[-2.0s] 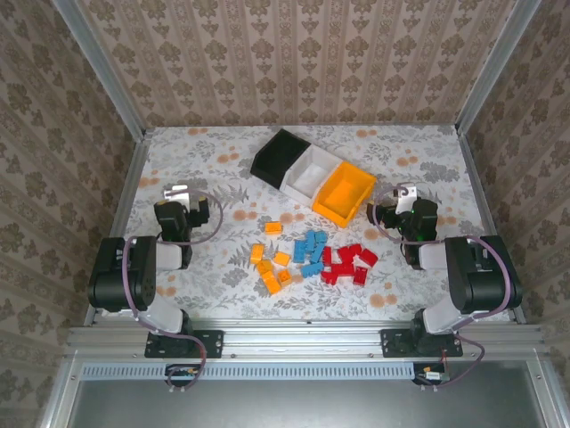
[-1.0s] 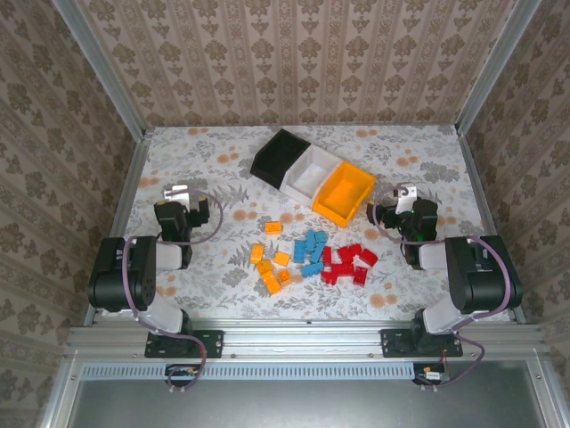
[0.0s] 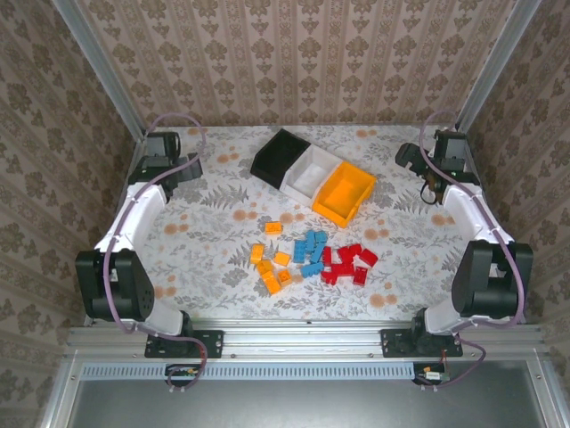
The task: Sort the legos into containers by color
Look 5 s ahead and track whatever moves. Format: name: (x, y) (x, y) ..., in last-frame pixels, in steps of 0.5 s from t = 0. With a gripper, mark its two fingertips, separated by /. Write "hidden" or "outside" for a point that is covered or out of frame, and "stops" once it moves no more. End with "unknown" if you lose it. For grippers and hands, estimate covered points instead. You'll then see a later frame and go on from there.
robot's left gripper: (157, 170)/(190, 164) (197, 176)/(226, 168) (245, 190)/(273, 187) (246, 195)/(274, 191) (247, 194)/(274, 190) (250, 202)/(277, 198) (250, 213)/(277, 210) (250, 219)/(276, 217) (246, 230)/(272, 229) stops
robot's right gripper: (404, 153)/(432, 167) (388, 154)/(413, 170) (358, 202)/(386, 214) (355, 210)/(381, 224) (349, 211)/(377, 223) (344, 222)/(373, 233) (344, 253)/(373, 260) (346, 262)/(375, 267) (349, 277)/(377, 279) (355, 283)/(375, 285) (355, 281)/(370, 283)

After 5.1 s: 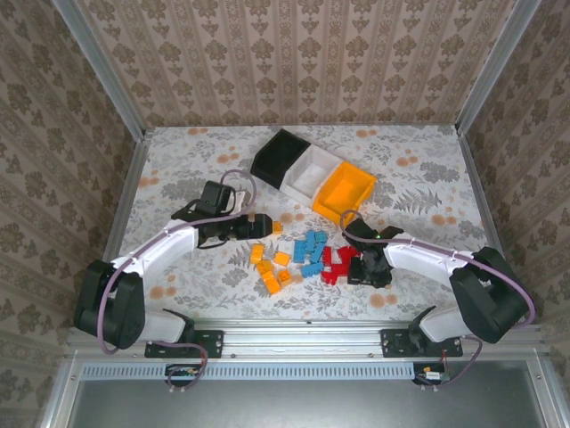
red lego brick: hidden (364, 275) (369, 268) (346, 215) (335, 204) (338, 199) (338, 201) stops
robot's left gripper: (244, 231)/(270, 228) (241, 230)/(266, 226) (241, 230)/(265, 227) (243, 232)/(267, 228) (254, 233)/(279, 230) (256, 234)/(280, 231) (259, 225)/(283, 223) (259, 227)/(283, 225) (262, 226)/(285, 224) (261, 227)/(283, 227) (259, 228)/(281, 227)
robot's right gripper: (355, 281)/(370, 283) (358, 272)/(376, 275) (365, 263)/(372, 265) (342, 211)/(349, 212) (331, 201)/(338, 202) (334, 195)/(341, 196) (334, 193)/(350, 196) (355, 218)/(376, 221) (356, 253)/(376, 259) (352, 245)/(371, 250) (355, 256)/(374, 262)

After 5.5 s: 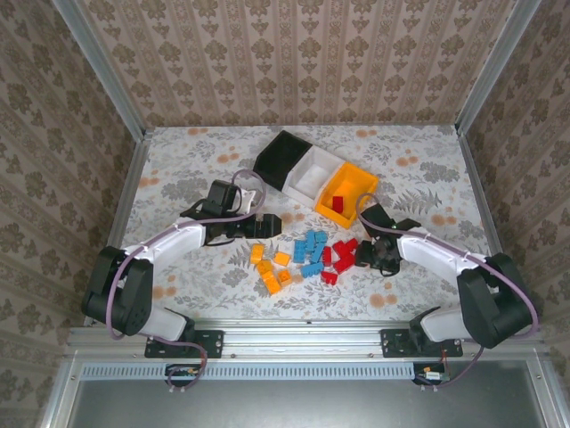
red lego brick: hidden (364, 255) (368, 257) (353, 206) (349, 200) (348, 208) stops
robot's left gripper: (259, 229)/(281, 228) (255, 228)/(277, 226) (255, 228)/(277, 226) (254, 227)/(277, 226) (244, 236)/(269, 235) (252, 226)/(278, 228) (258, 224)/(283, 230) (263, 227)/(286, 232) (265, 230)/(282, 233) (267, 229)/(281, 232) (265, 210)/(279, 210)
robot's right gripper: (362, 262)/(381, 265) (356, 251)/(374, 253) (363, 250)/(372, 251) (350, 193)/(359, 195) (343, 193)/(352, 195) (340, 192)/(356, 195) (349, 217)/(367, 221) (350, 225)/(369, 230) (350, 230)/(368, 235) stops

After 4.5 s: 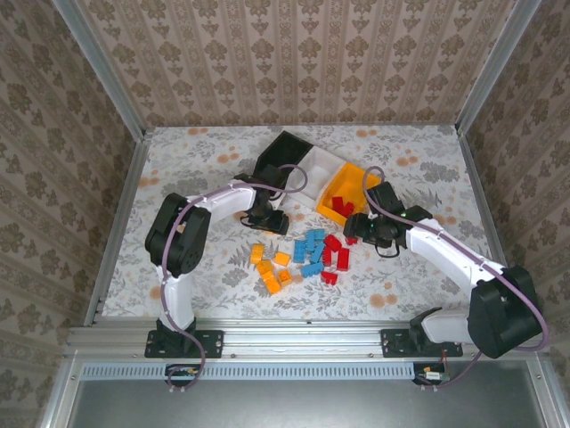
small red lego brick: (352, 238) (352, 238) (352, 238) (352, 238) hidden (352, 238) (354, 239) hidden hidden (355, 201) hidden
orange lego brick: (270, 228) hidden hidden (309, 186) (307, 189) stops
robot's left gripper: (267, 229)/(281, 232) (265, 211)/(279, 211) (298, 162)/(311, 163) (302, 175)/(318, 175) (291, 186)/(312, 187) (260, 212)/(283, 214) (253, 217)/(276, 219) (255, 217)/(277, 218) (252, 237)/(275, 239) (242, 250)/(266, 252) (241, 253)/(264, 256)
robot's right gripper: (349, 231)/(368, 236) (350, 233)/(368, 238) (352, 234)/(371, 240) (358, 242)/(377, 248) (353, 243)/(373, 249) (344, 237)/(362, 239) (351, 238)/(361, 240) (356, 219)/(366, 220) (349, 197)/(359, 199) (344, 195)/(363, 197) (356, 230)/(377, 233)

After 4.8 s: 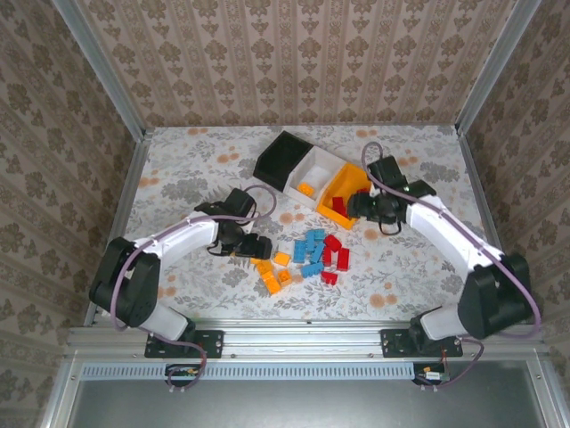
long red lego brick: (343, 259) (343, 259) (343, 259) (343, 259) (343, 259) (343, 259) (343, 259) (345, 257) hidden hidden (349, 192)
orange lego brick: (256, 253) (253, 253) (249, 253) hidden hidden (322, 177) stops
robot's left gripper: (241, 253)/(265, 255) (243, 256)/(264, 258) (245, 255)/(254, 256) (265, 206)/(273, 207) (304, 167)/(311, 168) (304, 169)/(319, 170) (273, 192)/(291, 194) (248, 219)/(268, 221) (247, 225)/(267, 226) (257, 247)/(277, 251) (263, 269)/(282, 274)
robot's right gripper: (352, 210)/(372, 214) (357, 243)/(377, 247) (352, 241)/(371, 246) (351, 241)/(371, 246) (354, 245)/(374, 251) (350, 262)/(370, 266) (337, 264)/(355, 266) (339, 259)/(348, 259) (352, 240)/(360, 242) (346, 200)/(356, 202) (344, 211)/(361, 214)

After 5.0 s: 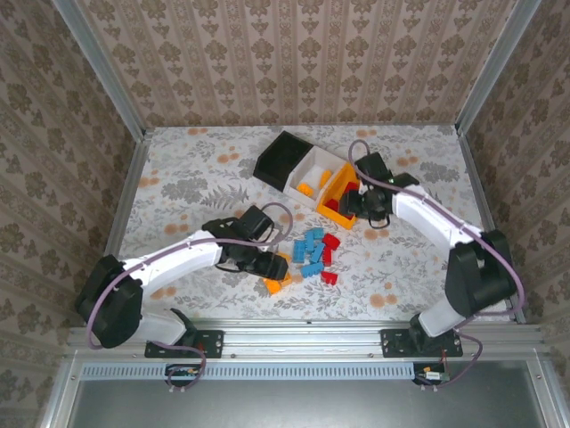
red lego brick: (329, 277) (329, 277) (329, 277) (329, 277) (328, 277) hidden hidden hidden (344, 201) stops
small orange lego brick: (284, 277) hidden hidden hidden hidden (273, 210) (296, 175) (315, 170) stops
robot's left gripper: (262, 269)/(281, 274) (276, 268)/(293, 277) (279, 275)/(291, 283) (278, 269)/(284, 273) (264, 239)/(271, 241) (266, 211)/(273, 212) (296, 170)/(302, 171) (300, 171)/(317, 172) (260, 207)/(280, 211) (254, 254)/(274, 262) (268, 251)/(286, 261)
robot's right gripper: (344, 210)/(361, 213) (352, 233)/(369, 237) (349, 244)/(367, 248) (332, 271)/(353, 271) (319, 281)/(339, 279) (325, 273)/(338, 272) (348, 246)/(360, 249) (354, 204)/(366, 208) (345, 188)/(357, 191) (336, 199)/(356, 203) (338, 230)/(359, 234)

